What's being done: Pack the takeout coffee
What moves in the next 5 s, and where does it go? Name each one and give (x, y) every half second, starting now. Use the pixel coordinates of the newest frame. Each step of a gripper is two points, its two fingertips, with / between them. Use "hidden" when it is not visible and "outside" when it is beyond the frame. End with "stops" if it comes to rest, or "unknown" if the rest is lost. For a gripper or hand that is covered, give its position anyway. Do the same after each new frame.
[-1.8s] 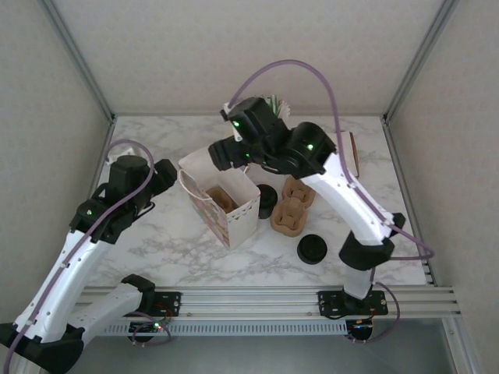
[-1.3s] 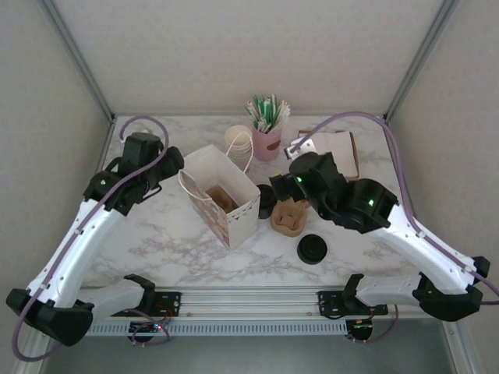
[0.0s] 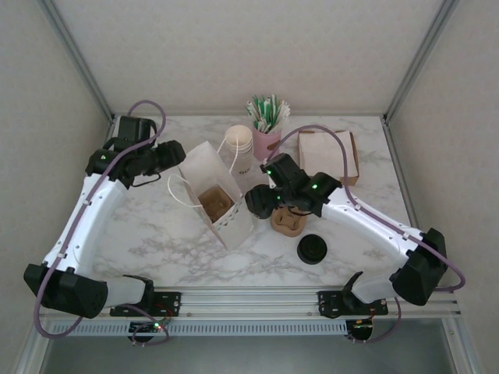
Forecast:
white paper bag with handles: (217, 196) (217, 199) (218, 201) (218, 201) (218, 201) (218, 201) (218, 201) (218, 201) (218, 201) (219, 205) (222, 211)
black lidded coffee cup: (264, 201) (264, 201) (264, 201) (264, 201) (264, 201) (264, 199) (265, 190) (271, 171) (279, 151) (270, 154) (251, 174)
brown pulp cup carrier: (221, 210) (221, 210) (221, 211) (221, 211) (221, 211) (221, 211) (221, 211) (221, 211) (221, 211) (223, 215) (226, 221)
robot's left gripper: (166, 161)/(182, 154) (152, 159)/(170, 151) (143, 171)/(162, 162) (142, 178)/(160, 168) (142, 178)/(160, 169) (142, 179)/(160, 170) (137, 182)/(156, 172) (138, 174)/(152, 161) (161, 172)/(175, 160) (176, 188)/(191, 177) (178, 198)/(193, 187)
robot's right gripper: (252, 201)/(278, 194) (250, 205)/(276, 199) (256, 201)/(279, 194) (253, 197)/(276, 191) (254, 198)/(276, 192) (255, 198)/(275, 192) (258, 189)/(277, 184) (280, 176)/(302, 171) (293, 147)/(317, 141) (252, 157)/(274, 146) (232, 171)/(252, 158)

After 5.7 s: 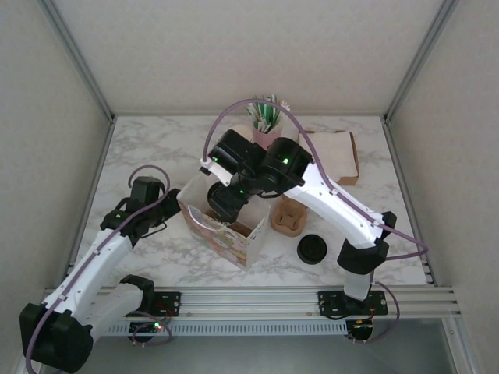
black lidded coffee cup: (224, 201) (229, 212) (233, 221) (235, 223) (237, 225) (238, 226) (240, 227) (241, 228) stops
robot's left gripper: (163, 210)/(181, 199) (148, 197)/(169, 186) (140, 185)/(163, 173) (153, 180)/(176, 171) (164, 181)/(186, 175) (168, 182)/(190, 177) (170, 182)/(191, 177) (172, 184)/(193, 180) (172, 186)/(193, 183) stops
robot's right gripper: (220, 204)/(235, 187) (224, 217)/(236, 199) (223, 223)/(234, 205) (225, 228)/(236, 211) (228, 232)/(239, 215) (229, 234)/(240, 217) (229, 235)/(239, 219) (228, 237)/(239, 221) stops

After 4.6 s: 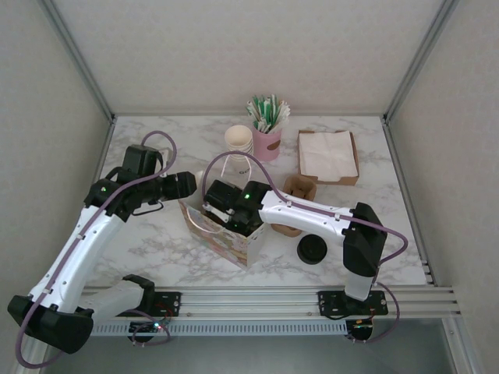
robot's right gripper: (230, 239)/(241, 224) (228, 239)/(239, 224) (226, 237)/(238, 222) (226, 235)/(239, 221) (225, 235)/(237, 221) (225, 235)/(237, 220) (225, 236)/(238, 221) (225, 234)/(237, 220) (225, 236)/(242, 217) (227, 235)/(247, 213) (227, 234)/(247, 212)

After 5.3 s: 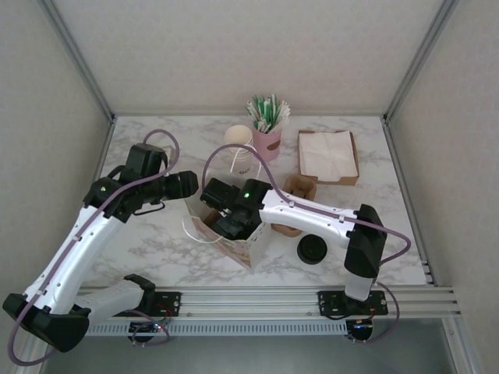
robot's left gripper: (172, 184)/(195, 182) (172, 184)/(194, 182) (170, 182)/(192, 180) (170, 181)/(192, 179) (169, 180)/(191, 177) (166, 178)/(188, 175) (164, 176)/(187, 173) (162, 172)/(186, 169) (161, 175)/(184, 171) stops
robot's right gripper: (224, 233)/(244, 211) (221, 230)/(242, 208) (222, 230)/(244, 207) (222, 227)/(245, 206) (220, 221)/(245, 200) (224, 210)/(250, 189) (263, 144)/(287, 137) (277, 110)/(296, 107) (272, 101)/(285, 100) (276, 107)/(283, 107) (280, 109)/(280, 109)

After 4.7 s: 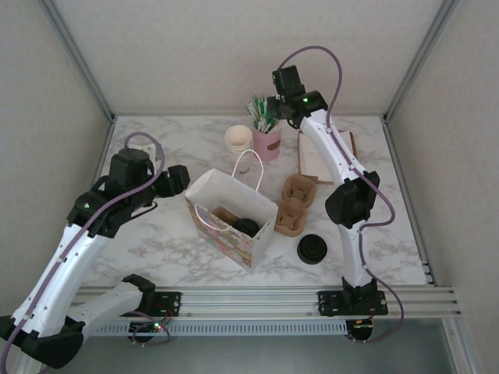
green wrapped straw: (268, 123) (268, 123) (274, 120) (290, 90) (288, 110) (267, 155) (245, 191) (234, 202) (228, 205) (226, 208) (225, 211)
robot's left gripper: (162, 176)/(185, 172) (160, 177)/(183, 173) (156, 178)/(180, 172) (153, 176)/(178, 170) (156, 163)/(182, 162) (158, 167)/(183, 161) (154, 175)/(178, 168) (155, 183)/(179, 176) stops
robot's right gripper: (277, 107)/(282, 107) (280, 109)/(280, 109) (288, 100)/(288, 100) (315, 79)/(315, 79) (325, 103)/(325, 103) (302, 141)/(302, 141) (265, 169)/(266, 169) (245, 178)/(245, 178) (231, 187)/(231, 187) (226, 191)/(226, 191) (222, 198)/(222, 198)

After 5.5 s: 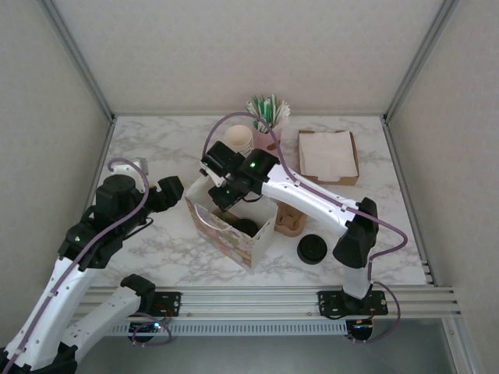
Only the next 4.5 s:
green wrapped straw: (224, 213) (239, 213) stops
robot's left gripper: (155, 186)/(178, 180) (156, 187)/(179, 181) (156, 187)/(179, 181) (167, 188)/(186, 184) (168, 187)/(186, 184) (167, 187)/(185, 184) (166, 189)/(184, 186) (161, 189)/(181, 187) stops
robot's right gripper: (221, 200)/(222, 199) (218, 201)/(224, 196) (216, 193)/(226, 186) (229, 177)/(239, 170) (267, 151)/(282, 144) (319, 126)/(340, 127) (325, 142)/(341, 146) (322, 147)/(337, 152) (322, 154)/(335, 159) (320, 156)/(333, 160)

